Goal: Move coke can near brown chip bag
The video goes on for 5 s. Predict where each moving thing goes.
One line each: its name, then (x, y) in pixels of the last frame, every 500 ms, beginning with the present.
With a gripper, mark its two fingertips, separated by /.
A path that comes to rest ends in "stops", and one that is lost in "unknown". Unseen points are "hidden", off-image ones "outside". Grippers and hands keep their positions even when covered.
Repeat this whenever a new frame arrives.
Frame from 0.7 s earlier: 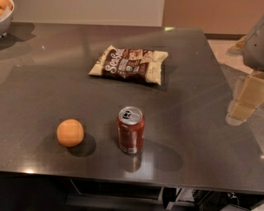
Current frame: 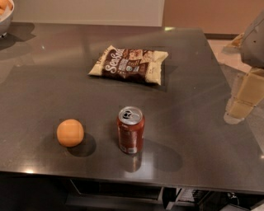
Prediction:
red coke can: (131, 130) (131, 130) (131, 130) (131, 130) (131, 130) (131, 130) (132, 130) (137, 124) (149, 103) (154, 90) (151, 86)
robot gripper: (230, 120)/(223, 50) (204, 125)/(195, 57) (178, 129)/(166, 63) (158, 140)/(143, 73) (147, 152)/(127, 84) (138, 159)/(119, 96) (131, 149)/(119, 107) (132, 132)/(125, 104) (142, 109)/(138, 84) (146, 95)/(145, 72) (143, 89)/(143, 66)

